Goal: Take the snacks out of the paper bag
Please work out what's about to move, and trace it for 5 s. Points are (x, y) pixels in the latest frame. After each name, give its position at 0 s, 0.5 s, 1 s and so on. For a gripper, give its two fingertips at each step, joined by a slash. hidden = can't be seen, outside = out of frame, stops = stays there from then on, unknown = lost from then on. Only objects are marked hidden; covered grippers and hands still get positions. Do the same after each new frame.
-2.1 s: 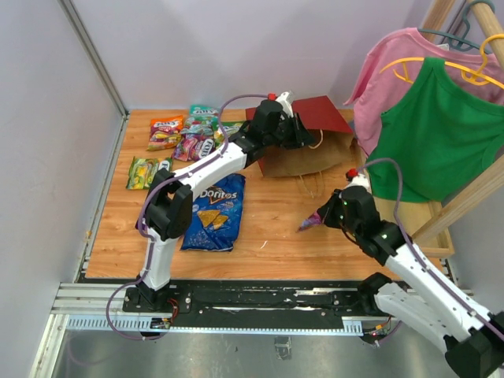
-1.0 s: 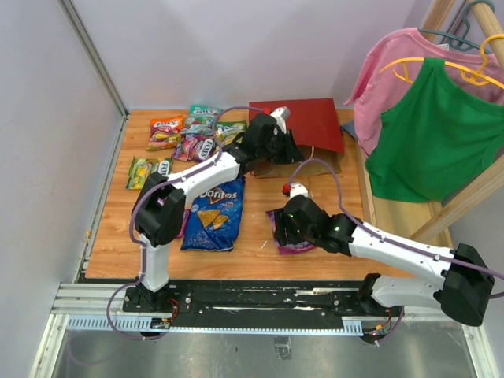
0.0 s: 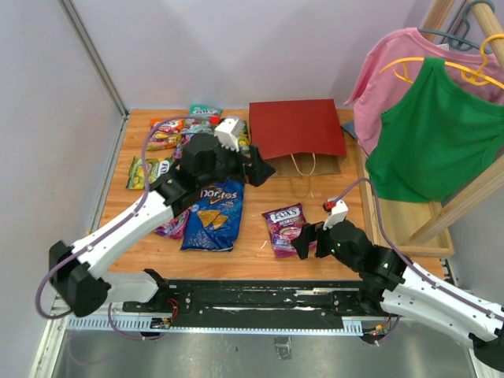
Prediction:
robot's left gripper: (251, 161)/(274, 168) (216, 200)/(241, 205) (224, 187)/(250, 195) (241, 167)/(263, 175) (243, 167)/(262, 173) (245, 168)/(259, 171) (248, 162)/(255, 163) (253, 160)/(253, 160) (260, 143)/(260, 143) (263, 128)/(263, 128) (263, 132)/(263, 132)
robot's right gripper: (293, 240)/(318, 232) (307, 227)/(332, 227) (307, 229)/(326, 228) (308, 233)/(326, 232) (308, 234)/(325, 233) (310, 235)/(326, 234) (311, 237)/(328, 236) (313, 237)/(331, 236) (307, 223)/(324, 223) (304, 199)/(314, 205) (293, 191)/(300, 198)

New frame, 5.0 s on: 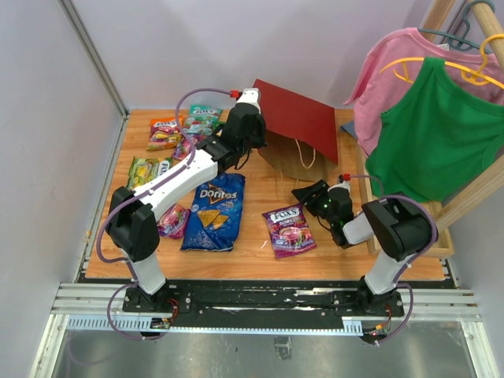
red paper bag: (297, 132) (298, 133) (302, 142) (305, 134) (304, 127) (303, 127) (303, 133) (302, 136) (302, 137) (310, 134) (321, 127)
robot's left gripper: (263, 132)/(263, 132) (263, 133)/(263, 133) (248, 139)/(274, 140) (228, 125)/(257, 128) (207, 142)/(236, 145) (208, 150)/(236, 152) (215, 160)/(242, 162) (225, 176)/(246, 177) (251, 176)/(251, 176) (267, 147)/(267, 147) (278, 133)/(278, 133)
robot's right gripper: (293, 191)/(300, 198) (292, 191)/(293, 193) (300, 185)/(300, 186) (303, 175)/(303, 175) (300, 161)/(301, 161) (301, 156)/(301, 156) (297, 145)/(304, 147) (296, 144)/(316, 150) (327, 164)/(350, 170) (337, 178)/(362, 185) (336, 182)/(357, 193)

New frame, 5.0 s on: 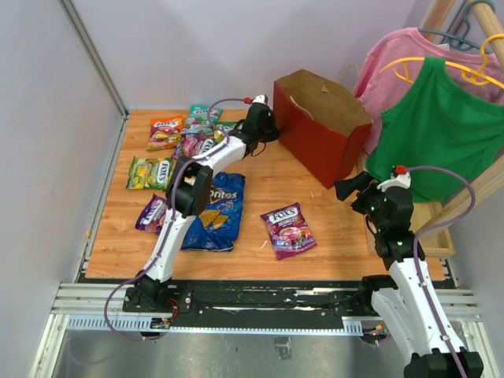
red paper bag: (321, 127) (330, 124) (336, 123) stops
purple Fox's candy packet: (288, 231) (288, 231) (288, 231) (288, 231) (288, 231) (282, 219) (278, 207) (277, 207) (277, 207) (275, 204) (272, 197)
robot's left gripper: (278, 132)/(278, 132) (293, 125)/(295, 125) (250, 119)/(272, 113) (205, 179)/(228, 174) (200, 185)/(223, 180) (195, 186)/(218, 182) stops
robot's right gripper: (336, 182)/(357, 193) (331, 182)/(350, 191) (329, 194)/(348, 200) (289, 240)/(310, 234) (280, 237)/(300, 229) (270, 219)/(290, 212) (256, 188)/(278, 183) (264, 178)/(284, 174) (266, 191)/(282, 186) (264, 195)/(278, 190) (263, 190)/(277, 186)

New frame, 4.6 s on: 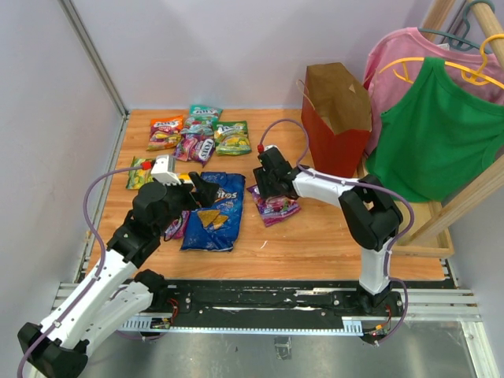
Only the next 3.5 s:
purple Fox's candy packet: (273, 202) (271, 195) (271, 186) (271, 179) stops
robot's left gripper: (193, 185)/(217, 183) (194, 185)/(218, 184) (194, 186)/(218, 184) (196, 187)/(220, 185) (198, 188)/(222, 186) (200, 189)/(224, 187) (202, 179)/(225, 178) (200, 183)/(222, 182)
robot's right gripper: (263, 194)/(278, 189) (263, 187)/(277, 184) (263, 175)/(277, 173) (266, 168)/(280, 169) (269, 169)/(285, 172) (263, 170)/(288, 167) (294, 189)/(320, 185) (304, 207)/(329, 205)

